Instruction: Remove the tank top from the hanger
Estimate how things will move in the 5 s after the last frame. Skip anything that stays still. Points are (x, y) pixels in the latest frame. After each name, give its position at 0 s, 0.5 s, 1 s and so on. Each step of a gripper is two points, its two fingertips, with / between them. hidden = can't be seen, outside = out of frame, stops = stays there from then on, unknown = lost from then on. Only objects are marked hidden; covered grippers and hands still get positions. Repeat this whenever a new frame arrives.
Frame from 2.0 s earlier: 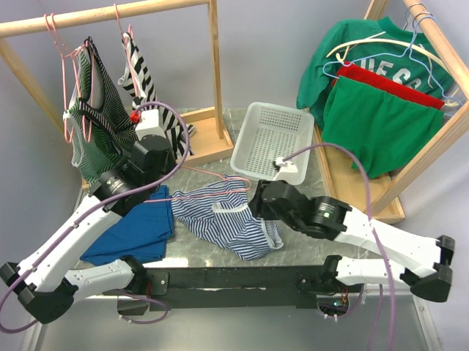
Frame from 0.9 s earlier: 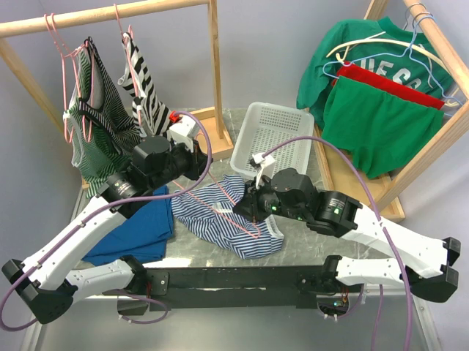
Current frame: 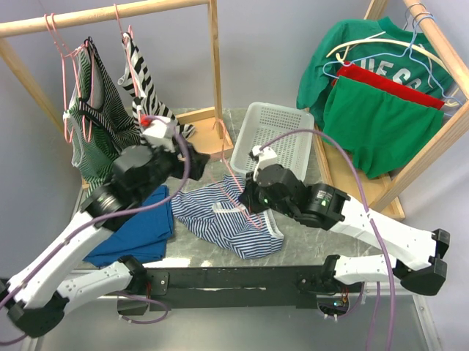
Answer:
blue and white striped tank top: (228, 219) (228, 219) (228, 219) (228, 219) (228, 219) (228, 219) (228, 219) (228, 219) (228, 219) (229, 219) (243, 217)
pink wire hanger: (227, 186) (209, 85) (191, 61) (192, 44) (193, 45) (193, 45) (195, 52) (200, 55) stops
robot's left gripper: (183, 148)/(209, 155) (181, 181)/(205, 182) (190, 187)/(213, 189) (193, 187)/(215, 188) (194, 185)/(216, 187) (195, 186)/(217, 188) (195, 186)/(217, 188) (194, 186)/(217, 187) (195, 194)/(218, 195) (212, 218)/(234, 224) (234, 219)/(236, 219)
robot's right gripper: (241, 197)/(241, 197) (220, 111)/(220, 111) (202, 93)/(202, 93) (201, 71)/(201, 71) (201, 71)/(201, 71) (203, 74)/(203, 73) (203, 77)/(204, 77) (190, 85)/(213, 80) (245, 104)/(276, 106) (277, 161)/(301, 167) (276, 183)/(298, 189)

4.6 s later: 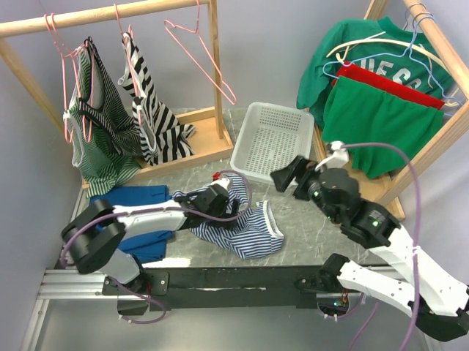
blue and white striped tank top: (229, 219) (242, 214) (237, 209) (235, 226) (236, 225) (239, 227) (244, 222) (248, 192) (256, 120) (267, 132) (266, 132)
robot's left gripper: (213, 218)/(235, 224) (236, 222)/(236, 222) (226, 181)/(226, 181) (227, 220)/(232, 222) (231, 231)/(249, 243) (234, 241)/(252, 255) (246, 240)/(248, 242) (254, 199)/(255, 199) (259, 120)/(260, 121) (268, 125)/(268, 125) (261, 122)/(266, 123)
robot's right gripper: (273, 172)/(296, 177) (277, 183)/(299, 189) (274, 181)/(296, 187) (268, 183)/(290, 189) (270, 185)/(291, 191) (282, 185)/(303, 192) (287, 186)/(308, 194) (301, 186)/(321, 195) (314, 184)/(333, 195) (313, 184)/(333, 195) (303, 184)/(324, 194)

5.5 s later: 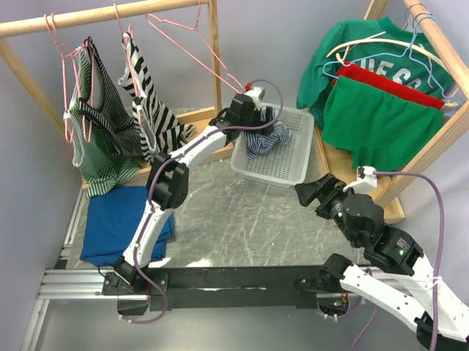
blue and white striped tank top: (265, 133) (269, 139) (272, 146) (271, 146) (271, 143) stops
robot's left gripper: (253, 125)/(273, 129) (256, 123)/(277, 129) (257, 160)/(276, 170) (263, 157)/(281, 164) (257, 146)/(277, 151) (268, 152)/(287, 163) (219, 176)/(243, 184) (140, 119)/(171, 111) (125, 115)/(155, 106) (141, 102)/(144, 101) (141, 100)/(142, 100)
robot's right gripper: (296, 184)/(317, 194) (296, 187)/(316, 196) (295, 187)/(316, 196) (299, 189)/(320, 199) (299, 190)/(320, 199) (299, 188)/(319, 198) (296, 188)/(316, 198) (285, 188)/(305, 196) (282, 190)/(303, 197) stops

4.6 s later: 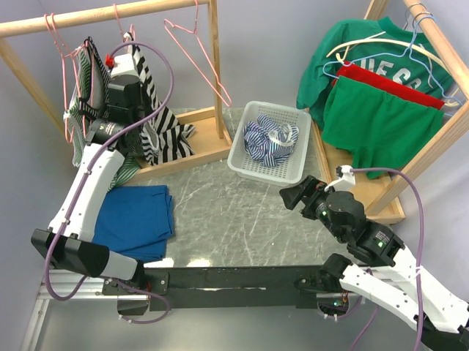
black and white wide-striped tank top: (156, 117) (157, 114) (158, 105) (163, 113) (172, 128) (192, 154) (212, 180) (218, 198) (219, 198) stops
pink wire hanger: (132, 73) (131, 70) (130, 59) (136, 65) (149, 81) (184, 121) (218, 160) (223, 177) (227, 178) stops
robot's left gripper: (142, 102)/(143, 102) (141, 99)/(141, 99) (138, 89)/(139, 89) (140, 103)/(141, 103) (137, 132)/(137, 133) (163, 164)/(163, 165) (183, 193)/(184, 193) (192, 205)/(192, 205) stops
robot's right gripper: (281, 190)/(302, 197) (279, 190)/(300, 197) (277, 191)/(298, 197) (274, 192)/(295, 198) (275, 192)/(296, 198) (281, 188)/(302, 195) (286, 183)/(307, 189) (266, 175)/(286, 178) (256, 174)/(269, 176) (259, 173)/(261, 173) (280, 169)/(280, 169)

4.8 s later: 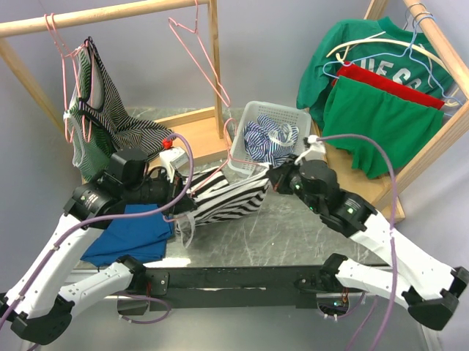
black and white wide-striped tank top: (221, 198) (225, 197) (225, 200) (224, 204) (224, 206) (225, 206) (222, 208) (220, 209) (218, 208) (216, 207) (213, 205)
pink wire hanger: (227, 177) (227, 175) (228, 177) (230, 181) (232, 184) (234, 185) (225, 190) (221, 192) (216, 189) (212, 186) (207, 186)
robot's left gripper: (196, 205)/(197, 206) (196, 204)/(197, 204) (194, 206)/(195, 206) (196, 207)/(196, 208) (199, 209)/(199, 209) (200, 210)/(201, 210) (203, 200)/(209, 207) (210, 194)/(214, 197) (212, 191)/(212, 191) (205, 186)/(205, 186) (203, 186)/(203, 186)
robot's right gripper: (269, 172)/(269, 172) (285, 167)/(285, 167) (285, 164)/(289, 165) (259, 163)/(271, 161) (231, 161)/(244, 158) (229, 155)/(230, 155) (220, 162)/(220, 162) (219, 163)/(219, 163) (216, 164)/(223, 161) (244, 166)/(263, 164) (243, 179)/(259, 179)

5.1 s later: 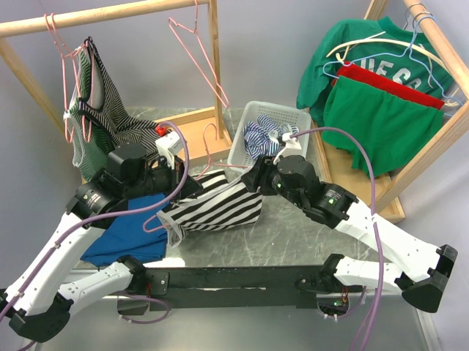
black and white wide-striped tank top: (213, 205) (213, 204) (221, 197) (221, 202) (216, 210) (214, 219) (214, 222) (214, 222) (214, 222) (215, 218) (215, 218)
pink wire hanger: (206, 186) (207, 187) (205, 187) (205, 186) (208, 186) (215, 196) (224, 203) (228, 203) (237, 200) (257, 189) (256, 188)
robot's left gripper: (202, 186)/(202, 187) (203, 187)/(203, 188) (202, 188)/(202, 188) (201, 188)/(201, 188) (201, 188)/(201, 188) (208, 195)/(208, 195) (219, 204)/(219, 204) (220, 205)/(220, 205) (202, 176)/(221, 186) (192, 178)/(211, 183) (209, 184)/(226, 188)
robot's right gripper: (243, 177)/(258, 177) (246, 173)/(250, 174) (274, 161)/(274, 161) (270, 172)/(270, 172) (244, 202)/(245, 201) (241, 190)/(252, 187) (225, 176)/(235, 173) (230, 173)/(231, 173) (245, 171)/(245, 171) (264, 160)/(264, 160) (263, 158)/(263, 158)

